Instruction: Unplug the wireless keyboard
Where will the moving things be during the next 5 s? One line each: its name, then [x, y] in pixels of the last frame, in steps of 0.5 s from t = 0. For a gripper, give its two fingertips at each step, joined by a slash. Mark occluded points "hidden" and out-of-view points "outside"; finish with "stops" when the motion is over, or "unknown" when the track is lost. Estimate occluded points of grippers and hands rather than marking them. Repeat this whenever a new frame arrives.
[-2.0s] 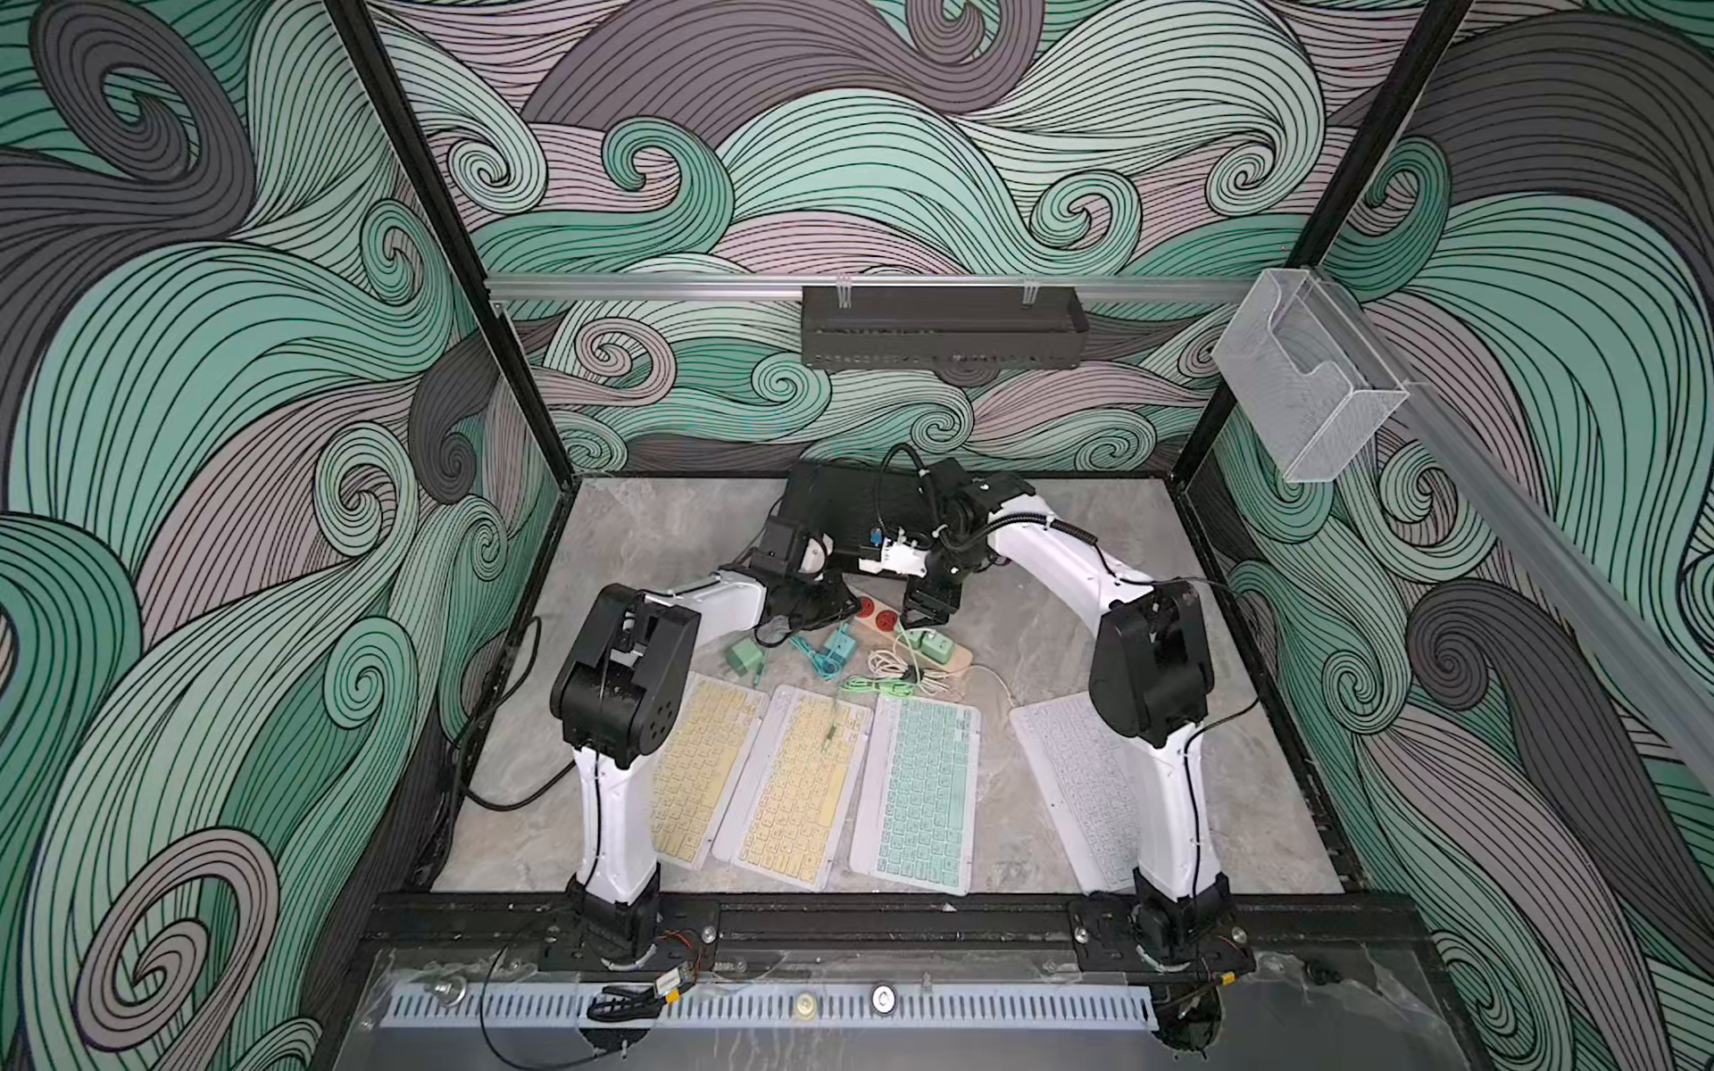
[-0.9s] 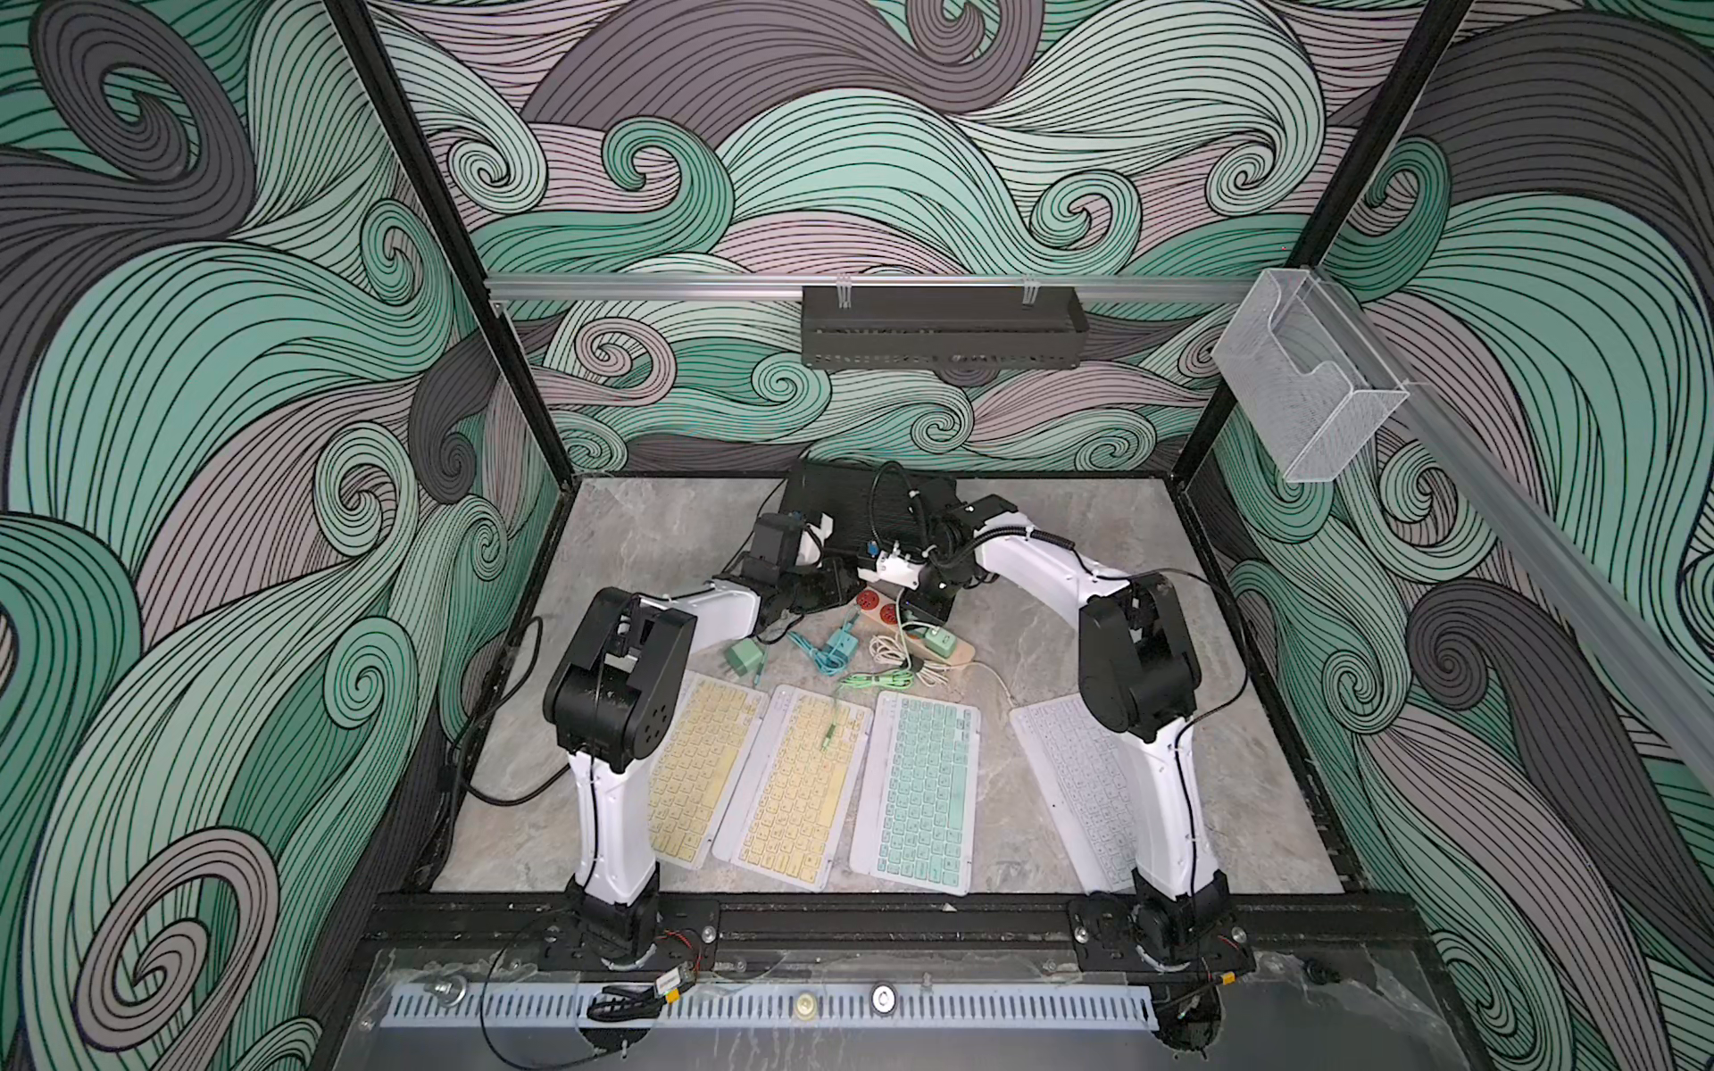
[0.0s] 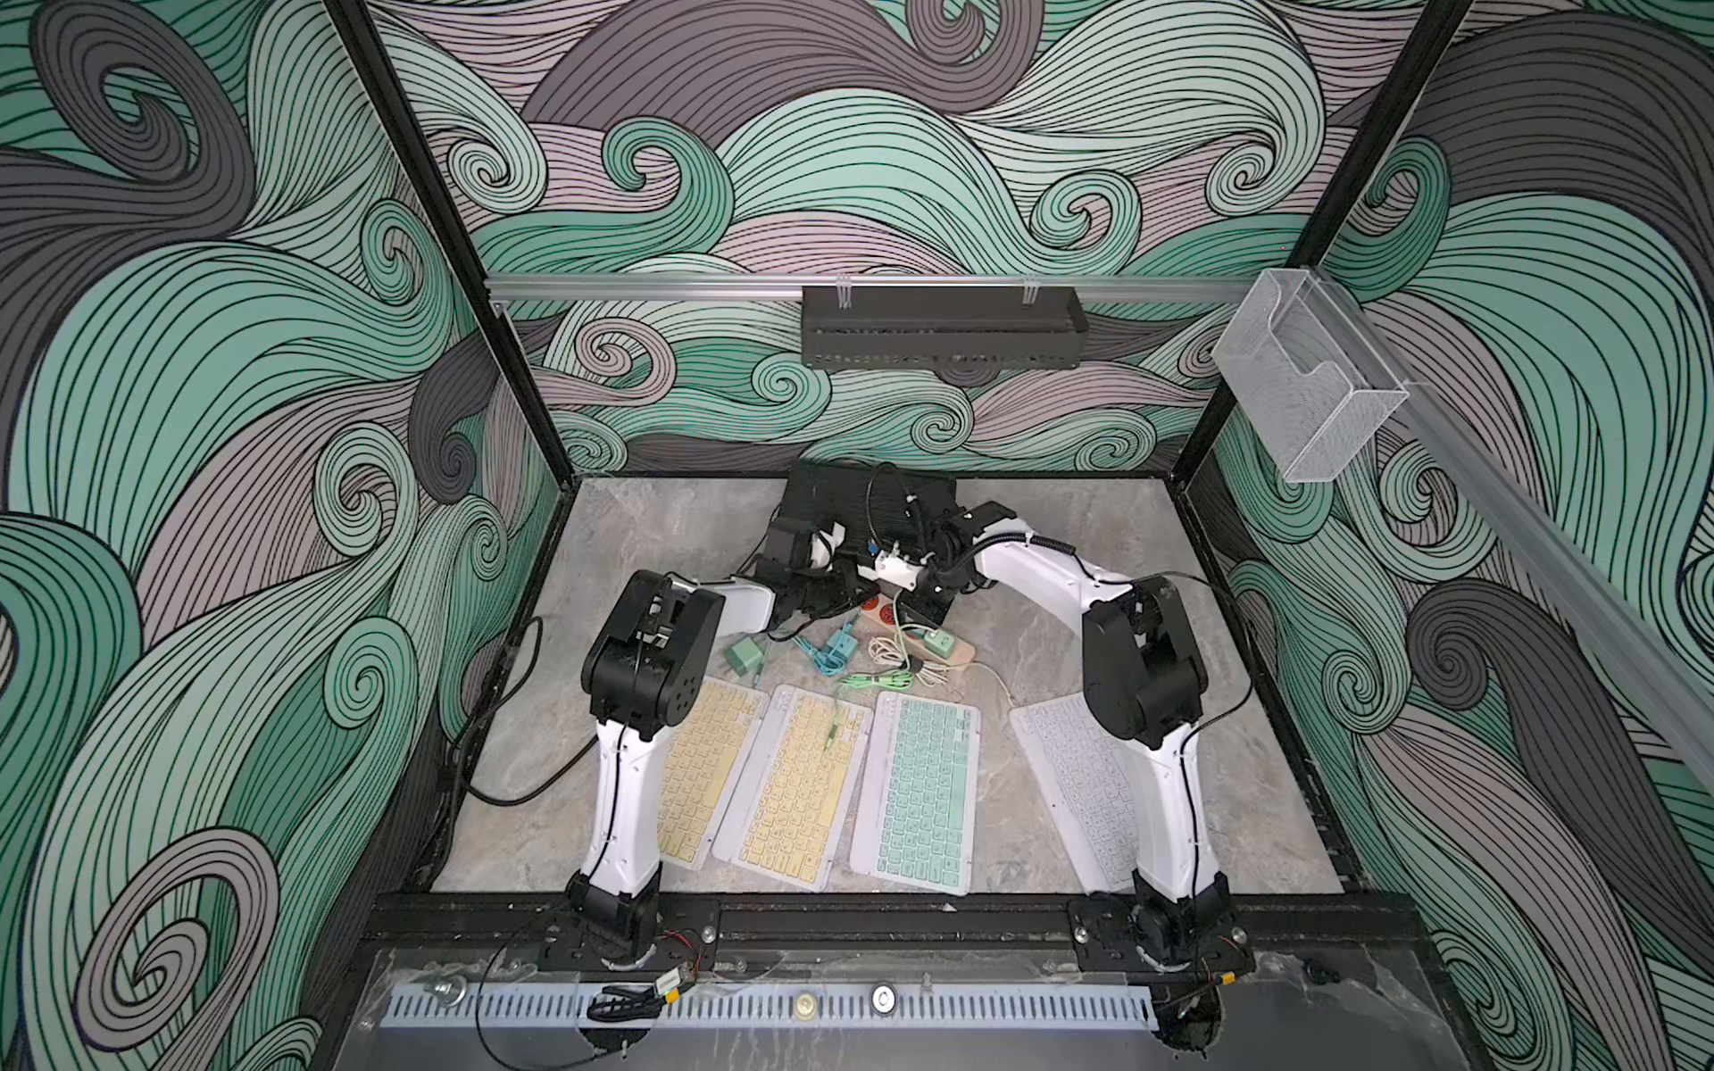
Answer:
green charger with green cable: hidden hidden hidden hidden hidden [914, 577] [910, 562] [880, 561] [850, 575] [828, 614] [836, 631]
bundled green cable: [876, 680] [876, 680] [876, 679] [876, 672] [876, 664] [878, 657] [884, 650] [871, 645] [845, 648] [810, 677] [805, 696]
robot's left gripper: [873, 592]/[878, 590] [880, 589]/[884, 586] [882, 587]/[885, 585] [882, 587]/[885, 585] [882, 587]/[884, 585] [882, 587]/[884, 585] [825, 609]/[830, 607] [831, 622]/[838, 620] [817, 632]/[824, 630] [755, 623]/[769, 619] [692, 632]/[713, 619]
robot's right gripper: [905, 623]/[912, 611] [906, 622]/[913, 609] [905, 623]/[912, 609] [905, 620]/[912, 607] [911, 593]/[919, 579] [913, 574]/[923, 560] [901, 553]/[912, 538] [865, 546]/[879, 532] [858, 563]/[874, 551] [841, 614]/[856, 603] [811, 630]/[827, 617]

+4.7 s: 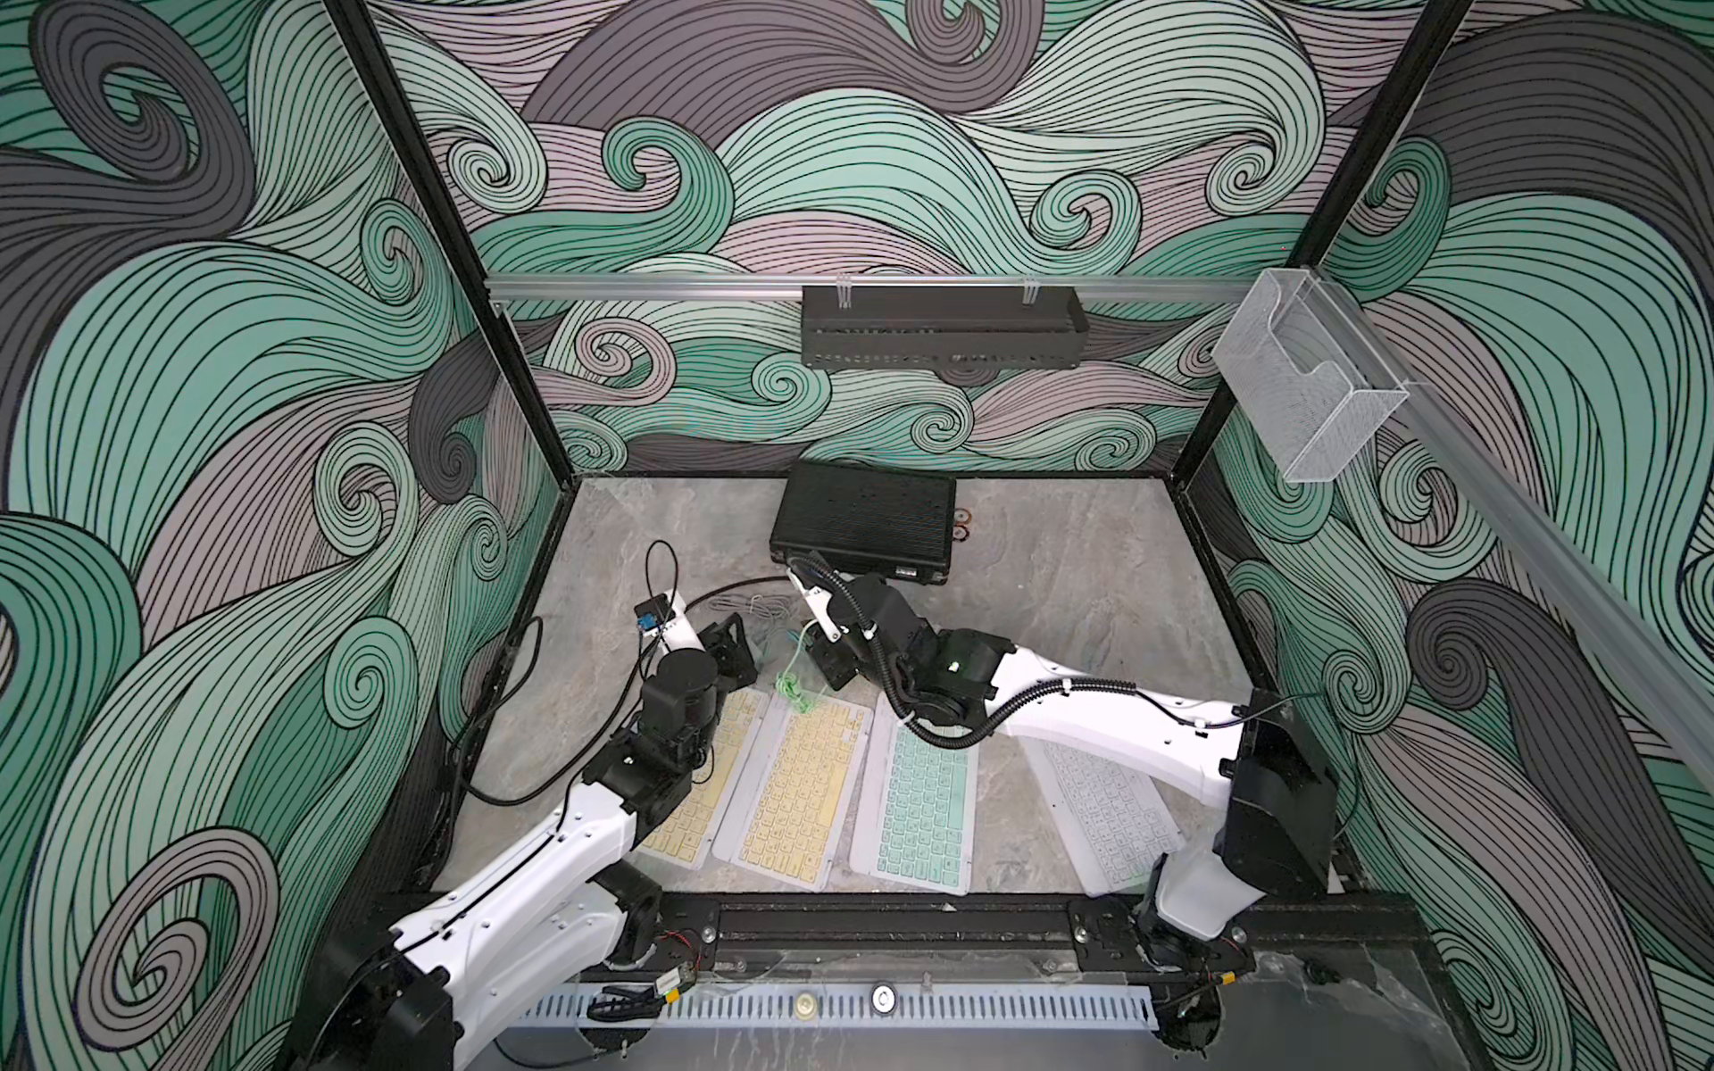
green charger with green cable: [819, 629] [847, 633] [861, 640] [857, 661] [868, 672] hidden hidden hidden hidden [857, 664] [857, 664]
robot's left gripper: [719, 625]/[737, 617] [693, 636]/[713, 624] [742, 624]/[756, 619] [755, 628]/[767, 624] [756, 628]/[768, 624] [740, 621]/[755, 615] [726, 619]/[742, 612] [724, 619]/[740, 611] [725, 620]/[741, 612] [756, 622]/[772, 617] [804, 617]/[822, 616]
robot's right gripper: [808, 621]/[824, 608] [826, 635]/[841, 625] [851, 653]/[866, 646] [843, 658]/[866, 644] [843, 643]/[872, 623] [838, 724]/[863, 696] [816, 710]/[841, 682] [812, 673]/[838, 651] [816, 660]/[841, 641] [890, 642]/[932, 619] [1004, 658]/[1059, 652]

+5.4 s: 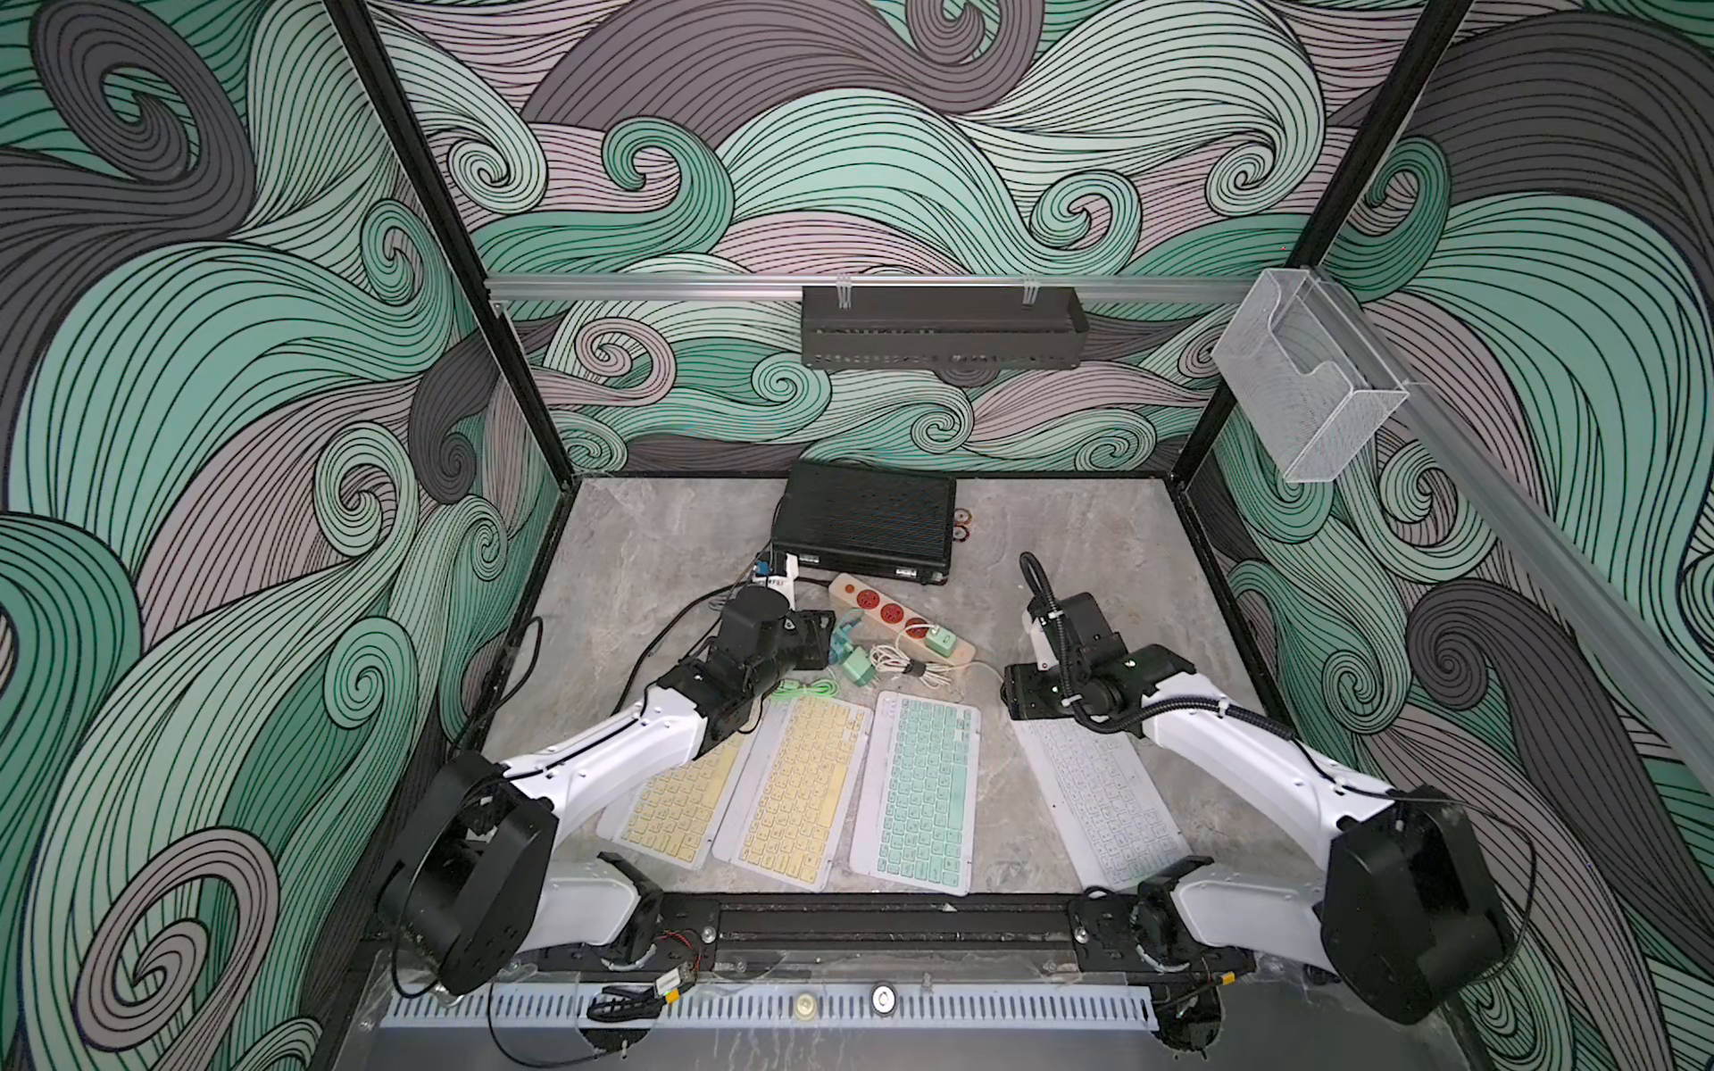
robot's left gripper: [816, 617]/[834, 616] [835, 627]/[852, 627] [838, 633]/[855, 632] [841, 632]/[858, 631] [840, 638]/[856, 637] [858, 650]/[876, 647] [922, 714]/[942, 713] [963, 726]/[981, 725] [993, 729]/[1012, 728] [1015, 719]/[1022, 719] [1029, 714]/[1032, 714]
robot's right gripper: [1003, 693]/[1046, 691] [992, 691]/[1030, 687] [982, 679]/[1015, 675] [985, 671]/[994, 670] [992, 667]/[994, 667] [987, 656]/[988, 657] [989, 647]/[991, 647] [984, 650]/[986, 650] [984, 650]/[986, 650] [983, 648]/[985, 648] [988, 634]/[1009, 637]

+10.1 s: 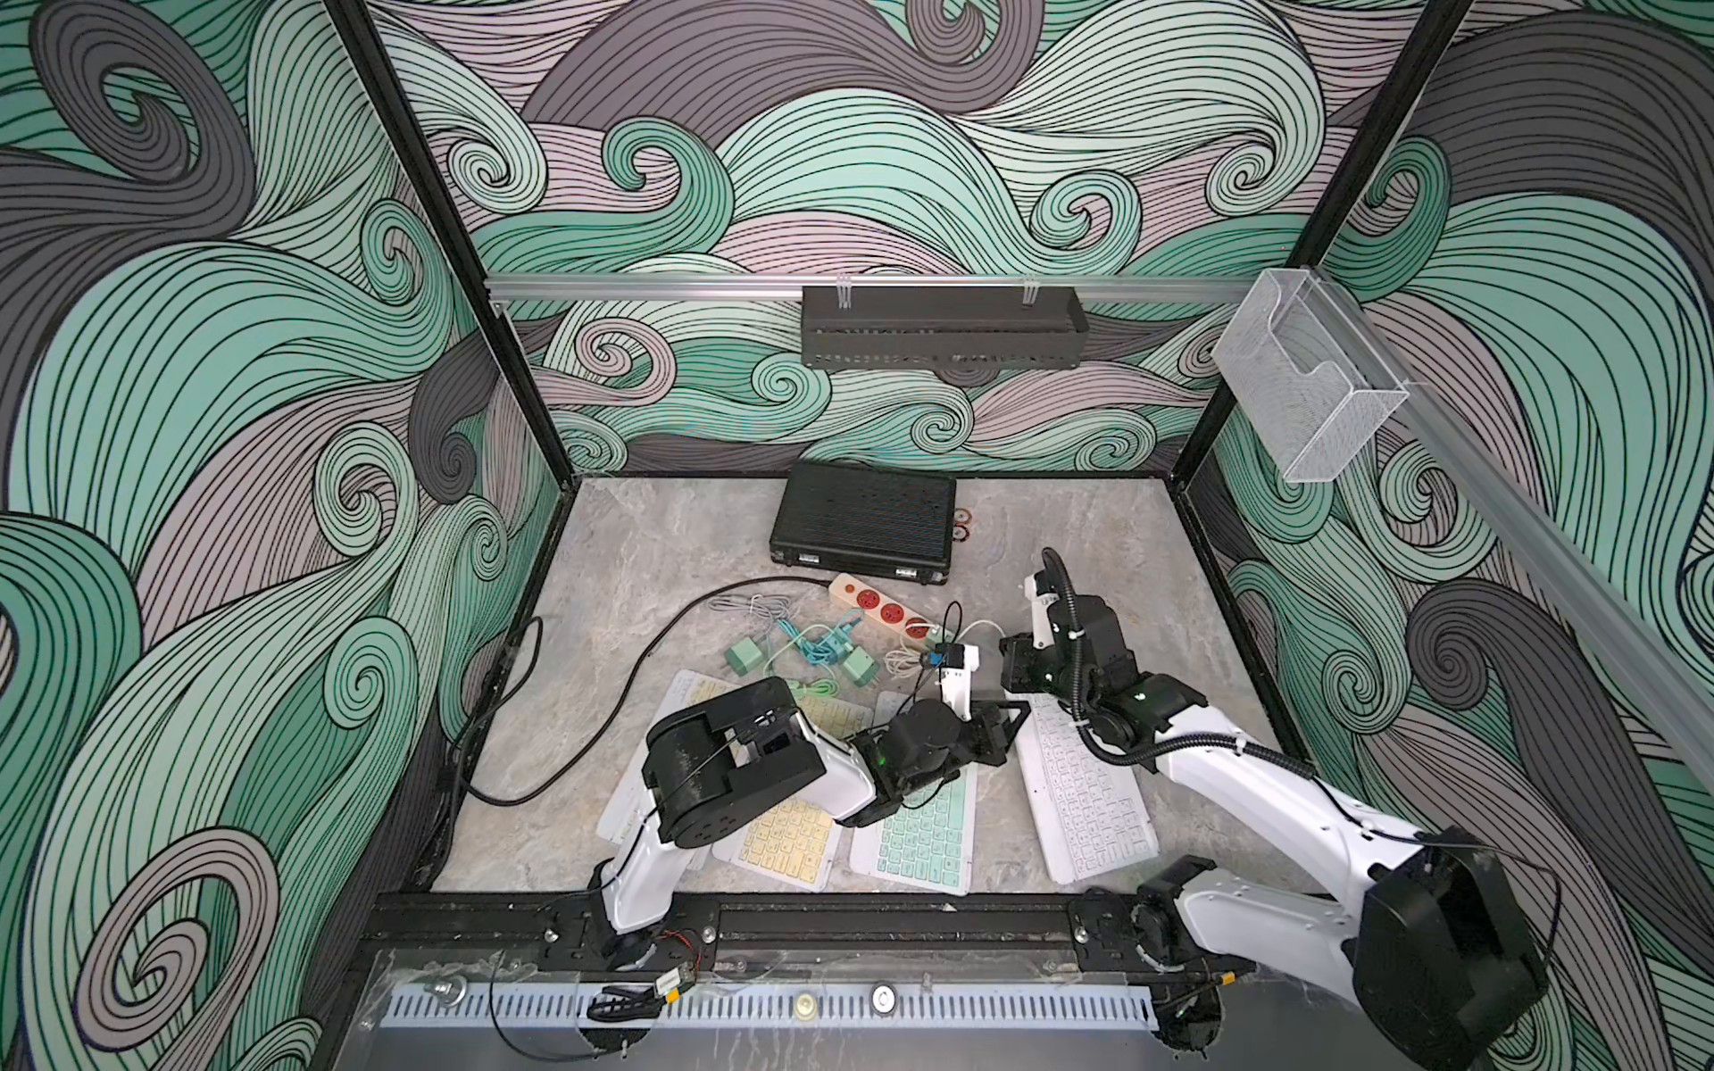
robot's left gripper: [1027, 711]/[1029, 711] [1033, 720]/[1035, 720] [1031, 712]/[1033, 712] [1004, 725]/[1025, 729] [991, 682]/[1022, 693] [865, 564]/[906, 565] [861, 607]/[885, 606] [878, 611]/[896, 611] [884, 625]/[900, 625] stops
robot's right gripper: [1001, 644]/[1005, 644] [1006, 622]/[1010, 622] [1025, 629]/[1029, 629] [1027, 635]/[1030, 636] [1028, 635]/[1031, 636] [1016, 634]/[1035, 639] [980, 645]/[1016, 635] [955, 638]/[981, 611] [948, 668]/[970, 635] [932, 645]/[956, 614] [935, 645]/[944, 631]

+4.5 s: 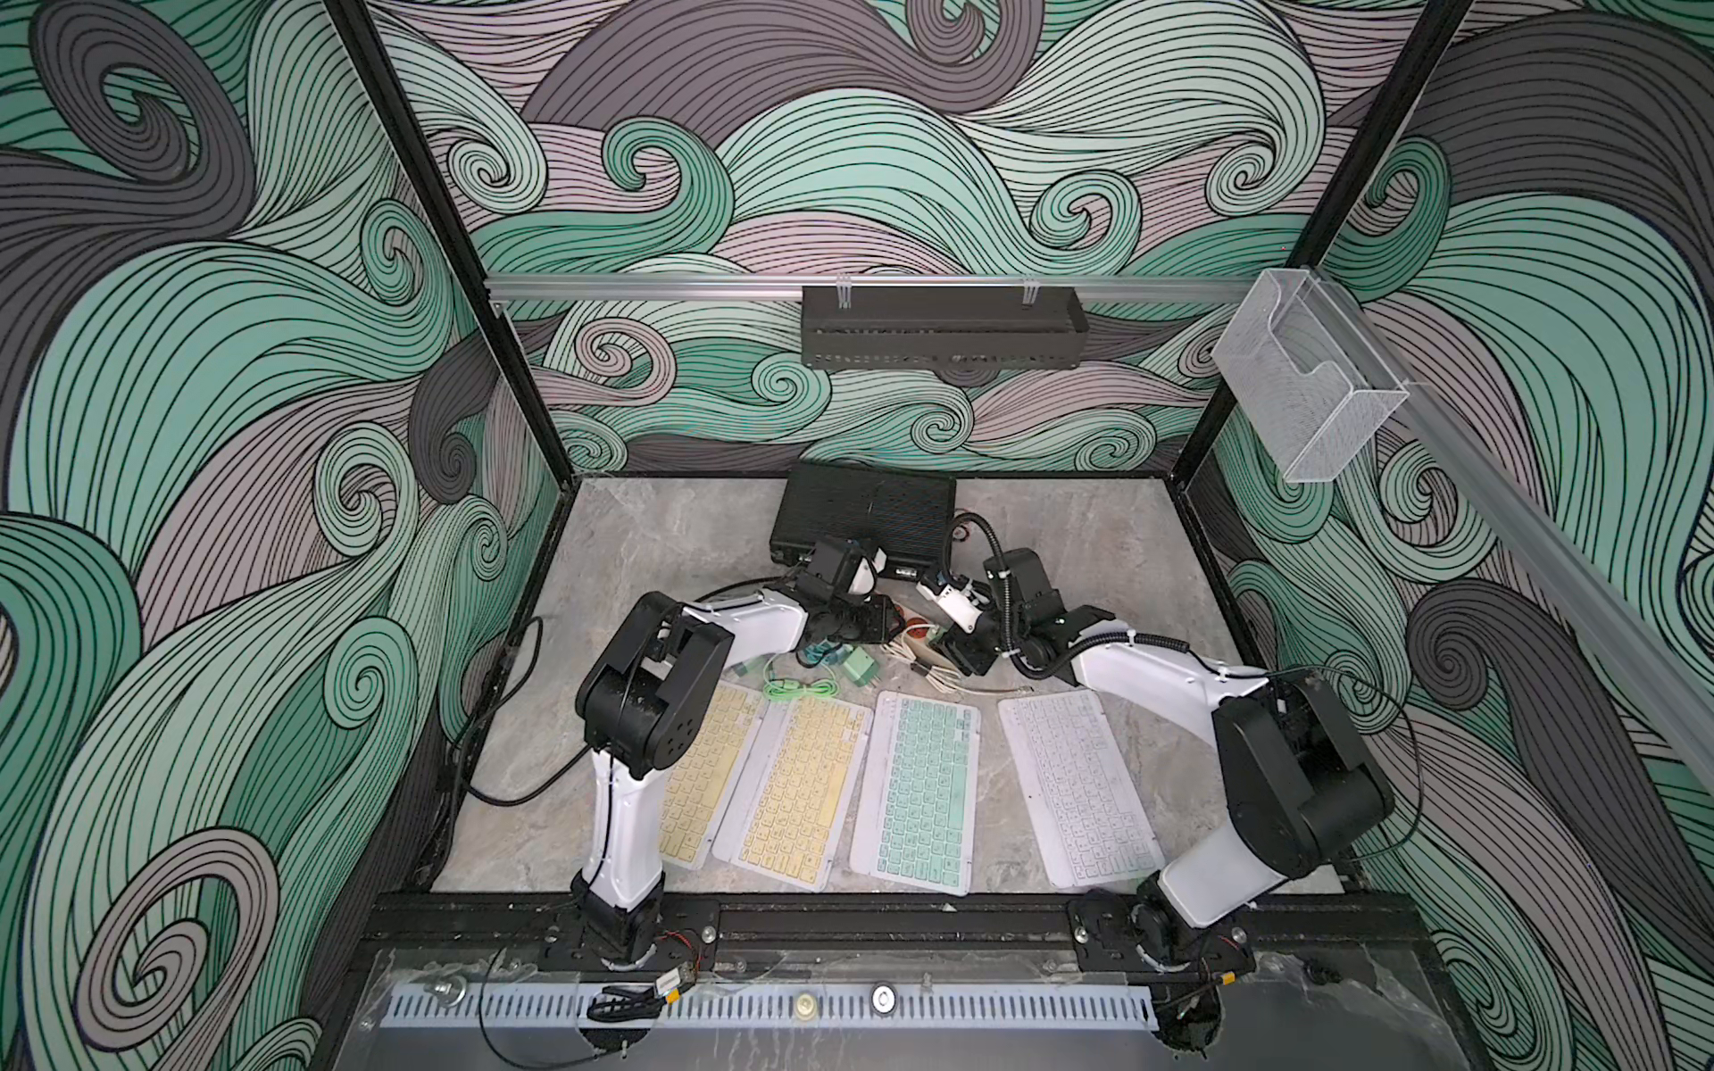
bundled white cable: [924, 664] [925, 663] [926, 662] [928, 661] [929, 661] [929, 661] [930, 655] [935, 629] [935, 644] [931, 655] [927, 659]
robot's left gripper: [890, 626]/[905, 626] [897, 624]/[910, 623] [911, 619]/[921, 616] [923, 613]/[929, 610] [925, 612]/[930, 608] [926, 612]/[930, 608] [926, 612]/[930, 608] [926, 612]/[930, 609] [919, 614]/[925, 611] [906, 619]/[912, 617] [878, 632]/[886, 630]
robot's right gripper: [932, 646]/[955, 614] [935, 644]/[944, 632] [935, 643]/[943, 630] [936, 639]/[945, 627] [939, 638]/[948, 627] [938, 636]/[948, 627] [937, 639]/[946, 627] [940, 615]/[950, 604] [954, 660]/[964, 648] stops

